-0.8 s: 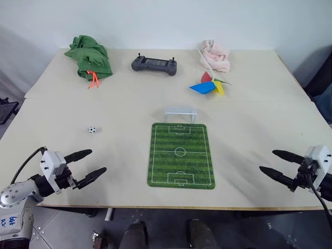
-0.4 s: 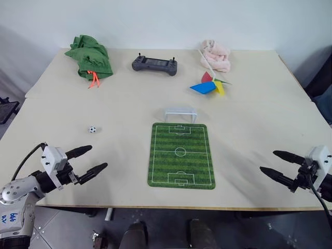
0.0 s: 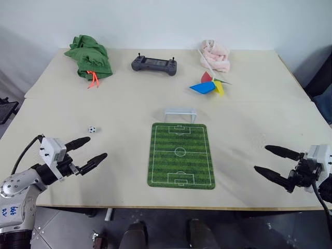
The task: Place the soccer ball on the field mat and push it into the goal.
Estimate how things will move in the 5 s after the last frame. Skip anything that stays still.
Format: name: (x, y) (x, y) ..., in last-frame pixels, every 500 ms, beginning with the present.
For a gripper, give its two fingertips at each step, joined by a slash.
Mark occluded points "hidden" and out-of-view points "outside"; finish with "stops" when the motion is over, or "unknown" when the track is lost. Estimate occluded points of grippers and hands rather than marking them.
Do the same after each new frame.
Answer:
small soccer ball: (92, 130) (92, 130) (94, 129) (93, 129) (104, 134) (132, 144) (159, 162) (173, 173) (182, 177) (185, 178) (186, 181)
left gripper: (90, 138)/(107, 154) (84, 125)/(103, 135) (85, 122)/(102, 129) (91, 125)/(101, 129) (105, 131)/(111, 135) (135, 141)/(140, 148) (162, 158)/(166, 168) (176, 169)/(179, 179) (184, 173)/(187, 182) (187, 174)/(190, 183) (188, 172)/(191, 187)
right gripper: (265, 147)/(254, 167) (265, 153)/(254, 174) (268, 156)/(257, 178) (271, 156)/(259, 177) (272, 156)/(261, 178) (266, 148)/(258, 173) (260, 148)/(254, 172) (261, 153)/(256, 177) (265, 156)/(259, 180) stops

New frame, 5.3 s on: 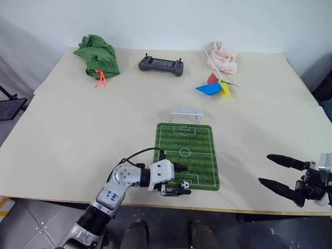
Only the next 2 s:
small soccer ball: (185, 185) (185, 181) (185, 177) (186, 170) (186, 136)
left gripper: (188, 168)/(191, 192) (190, 166)/(194, 194) (188, 166)/(190, 179) (191, 183)/(192, 188) (187, 143)/(188, 145)
right gripper: (267, 156)/(258, 178) (267, 155)/(258, 177) (267, 155)/(258, 177) (269, 155)/(259, 176) (273, 154)/(261, 175)

